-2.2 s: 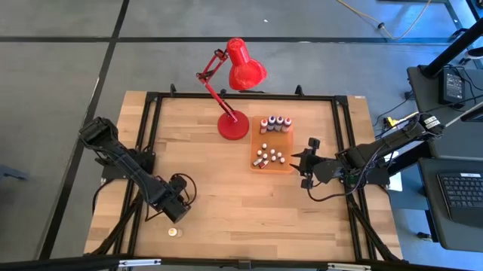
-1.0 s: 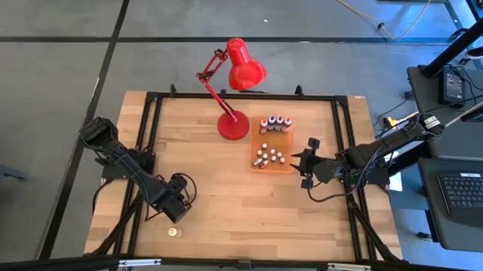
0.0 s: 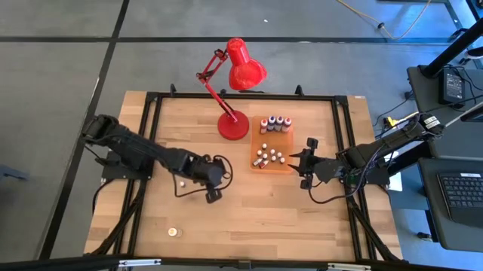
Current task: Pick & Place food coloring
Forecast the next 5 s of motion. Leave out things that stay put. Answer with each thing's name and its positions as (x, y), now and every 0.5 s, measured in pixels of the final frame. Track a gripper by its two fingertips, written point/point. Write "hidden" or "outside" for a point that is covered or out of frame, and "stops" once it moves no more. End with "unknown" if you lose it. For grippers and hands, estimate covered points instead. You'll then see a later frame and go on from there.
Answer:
robot's left gripper: (222, 183)/(222, 183) (224, 160)/(224, 160) (227, 145)/(227, 146) (244, 153)/(245, 155) (244, 171)/(245, 178) (205, 173)/(209, 178) (195, 177)/(199, 181) (184, 179)/(189, 183) (180, 181)/(185, 185) stops
robot's right gripper: (288, 164)/(289, 156) (288, 164)/(290, 156) (289, 163)/(290, 155) (282, 165)/(283, 158) (277, 174)/(278, 166) (276, 184)/(277, 177) (277, 190)/(277, 182) stops

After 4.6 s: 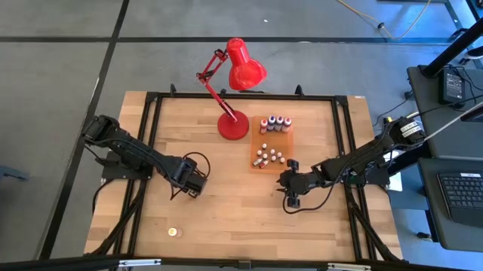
robot's left gripper: (181, 182)/(186, 185) (181, 182)/(186, 185) (182, 184)/(185, 186) (186, 182)/(188, 183) (241, 172)/(243, 174) (259, 153)/(260, 155) (255, 152)/(256, 154) (254, 152)/(256, 155) (251, 154)/(253, 158) (231, 184)/(232, 189) (235, 208)/(236, 221)

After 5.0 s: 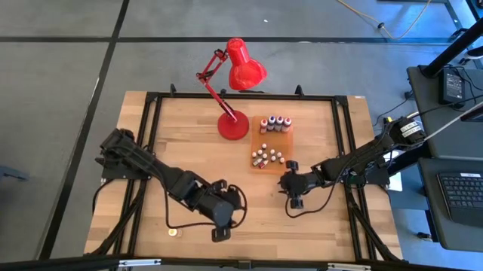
robot's left gripper: (235, 208)/(236, 221) (213, 216)/(216, 232) (180, 225)/(191, 236) (168, 224)/(181, 232) (167, 225)/(181, 231) (167, 229)/(180, 234) (167, 228)/(179, 236) (170, 229)/(178, 234) (172, 230)/(177, 233) (233, 216)/(235, 222) (244, 200)/(244, 206)
robot's right gripper: (279, 192)/(279, 184) (277, 191)/(276, 183) (275, 192)/(274, 184) (273, 192)/(272, 184) (273, 192)/(272, 184) (273, 192)/(272, 184) (273, 192)/(272, 184) (273, 192)/(272, 184) (273, 192)/(272, 184) (275, 195)/(274, 187) (291, 201)/(290, 193)

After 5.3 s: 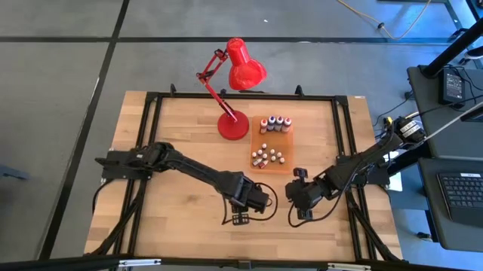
robot's left gripper: (240, 197)/(241, 204) (240, 198)/(241, 207) (235, 193)/(236, 203) (240, 214)/(240, 225) (223, 193)/(223, 203) (218, 185)/(217, 195) (218, 183)/(217, 192) stops
robot's right gripper: (289, 201)/(289, 193) (288, 200)/(288, 192) (286, 201)/(286, 193) (271, 208)/(269, 200) (257, 195)/(256, 186) (254, 193)/(252, 179) (247, 198)/(245, 182) (244, 210)/(239, 196) (243, 208)/(238, 197) (242, 207)/(239, 200) (242, 197)/(240, 191)

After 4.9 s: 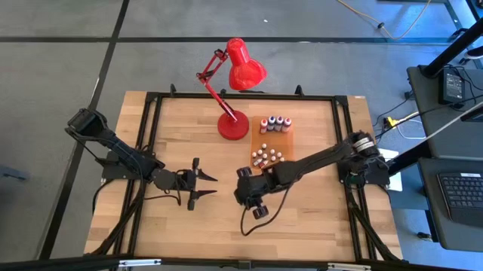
robot's left gripper: (218, 181)/(218, 191) (218, 181)/(217, 191) (218, 182)/(217, 192) (218, 182)/(217, 192) (218, 182)/(217, 192) (218, 182)/(217, 191) (211, 177)/(210, 187) (202, 158)/(201, 166) (200, 153)/(199, 162) (191, 144)/(190, 153) (191, 145)/(191, 153)
robot's right gripper: (242, 202)/(240, 196) (256, 152)/(256, 145) (254, 138)/(255, 132) (257, 132)/(258, 127) (259, 130)/(261, 123) (260, 126)/(263, 119) (289, 161)/(291, 154) (297, 163)/(297, 155) (303, 155)/(304, 147) (307, 151)/(308, 143) (305, 164)/(305, 155)

